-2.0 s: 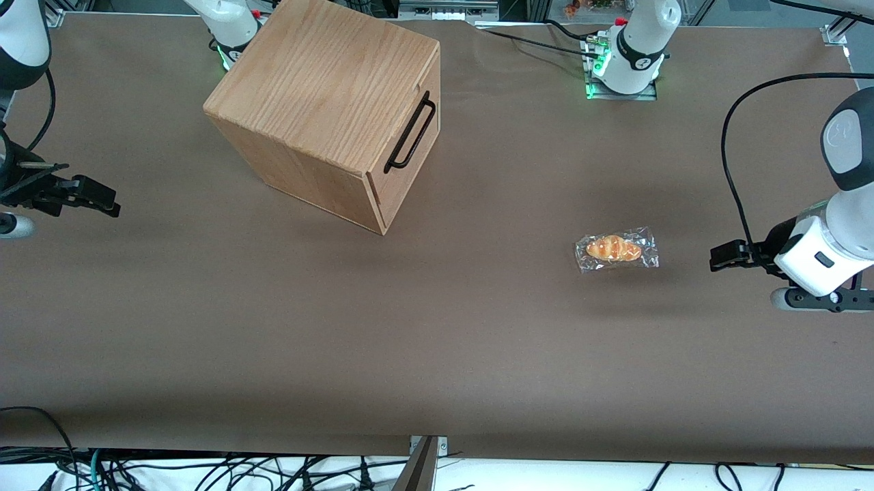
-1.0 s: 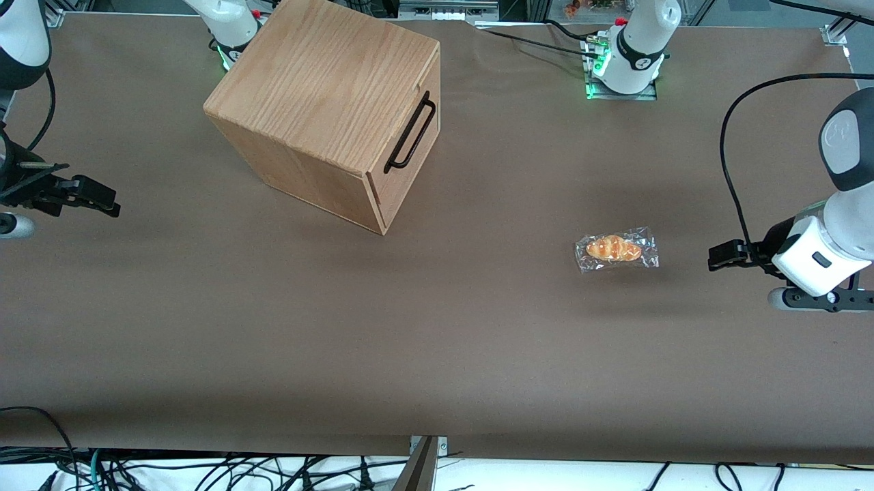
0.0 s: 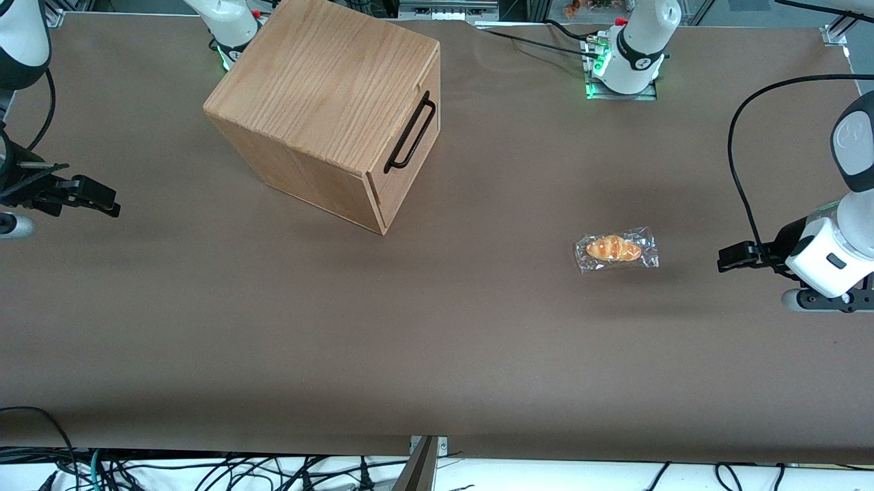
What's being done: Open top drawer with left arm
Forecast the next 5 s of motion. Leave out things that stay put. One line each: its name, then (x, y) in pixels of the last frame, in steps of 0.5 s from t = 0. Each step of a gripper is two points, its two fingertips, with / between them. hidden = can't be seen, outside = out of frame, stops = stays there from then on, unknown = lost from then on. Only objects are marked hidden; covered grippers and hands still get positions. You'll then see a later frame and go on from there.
gripper: (722, 266)/(773, 267) (722, 267)/(773, 266) (717, 267)/(769, 266) (669, 259)/(719, 265) (611, 245)/(661, 255) (543, 219)/(591, 231) (500, 200)/(547, 212) (473, 186)/(517, 198) (440, 177)/(482, 192) (427, 167)/(468, 183) (422, 160)/(462, 179)

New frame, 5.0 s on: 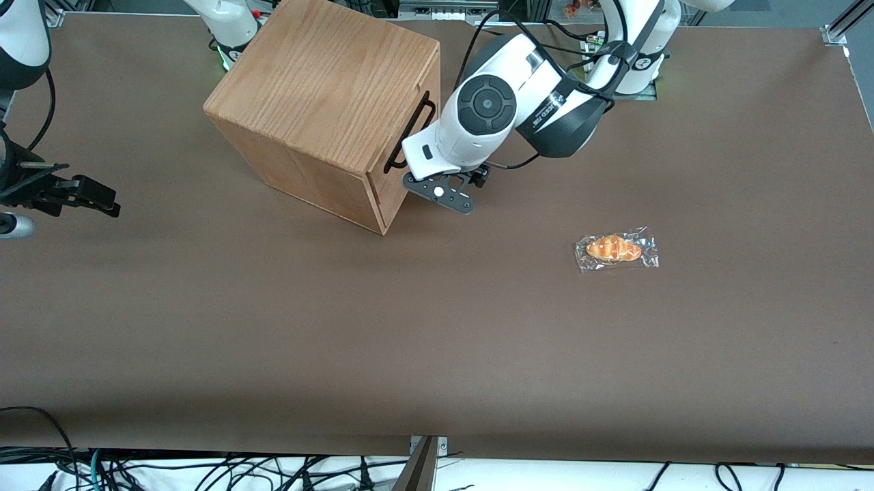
gripper: (422, 161)/(462, 179) (413, 148)/(451, 168) (412, 146)/(450, 166) (408, 146)/(445, 166) (407, 147)/(444, 167) (406, 146)/(443, 167) (407, 147)/(443, 167) (408, 148)/(444, 168) (407, 144)/(443, 165) (412, 145)/(447, 166) (414, 146)/(450, 166)

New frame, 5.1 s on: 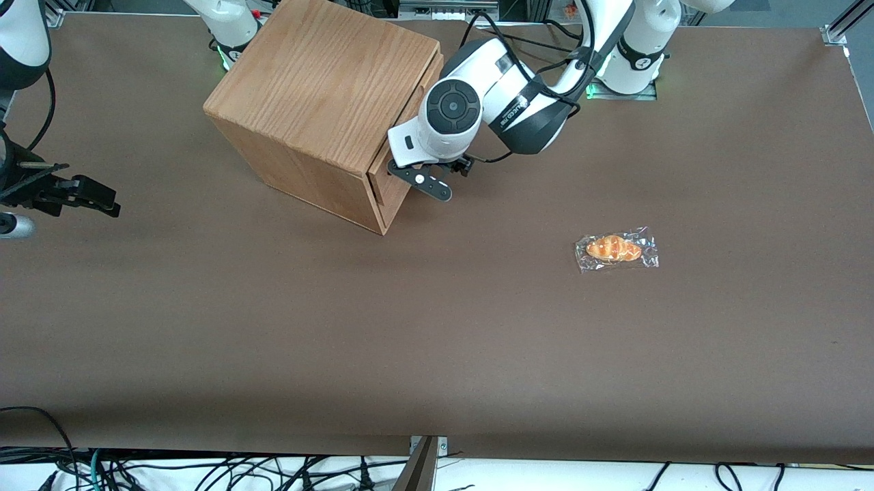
wooden top drawer with black handle: (361, 108) (365, 109) (375, 114) (384, 119) (391, 122) (399, 125) (406, 129) (409, 130) (410, 130) (416, 133) (424, 136)
gripper: (417, 147)/(453, 167) (422, 150)/(458, 168) (431, 154)/(467, 172) (438, 156)/(473, 175) (452, 168)/(488, 187) (459, 174)/(495, 192) (460, 175)/(496, 193) (461, 175)/(497, 193) (463, 176)/(498, 194) (471, 179)/(506, 198) (476, 181)/(511, 201)

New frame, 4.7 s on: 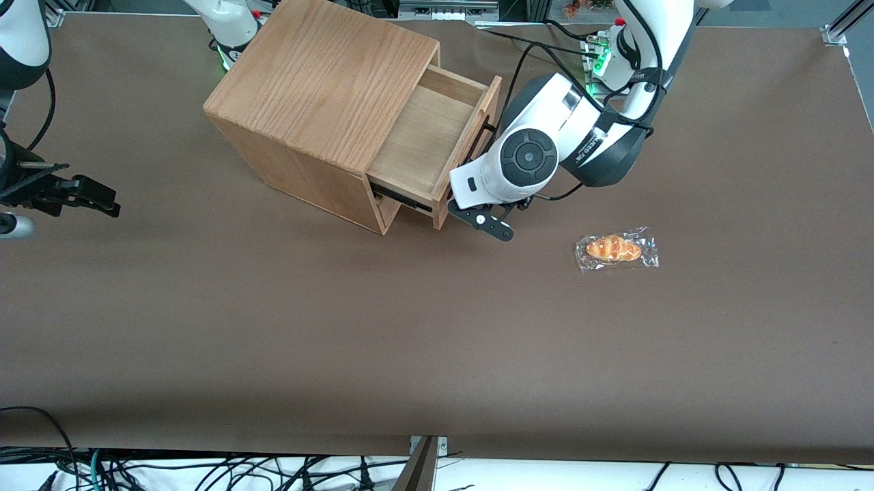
gripper: (472, 180)/(506, 198) (479, 183)/(514, 202) (484, 184)/(519, 203) (485, 183)/(520, 203) (485, 183)/(521, 203) (484, 182)/(520, 202) (481, 178)/(516, 198) (485, 180)/(521, 201) (488, 181)/(524, 201) (524, 192)/(563, 212) (613, 218)/(659, 232)

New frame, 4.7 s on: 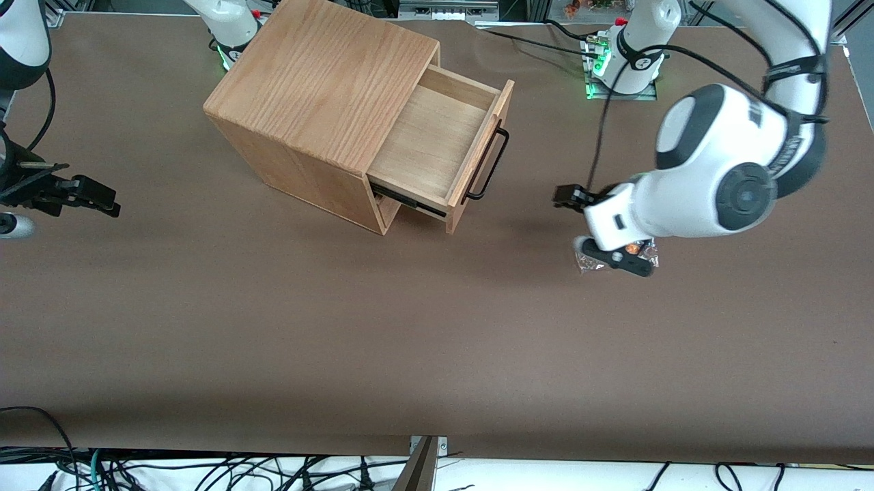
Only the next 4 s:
gripper: (555, 201)/(595, 218) (632, 221)/(680, 233) (687, 232)/(738, 238) (723, 238)/(773, 240) (728, 244)/(778, 248) (704, 244)/(755, 248) (717, 246)/(768, 248) stops

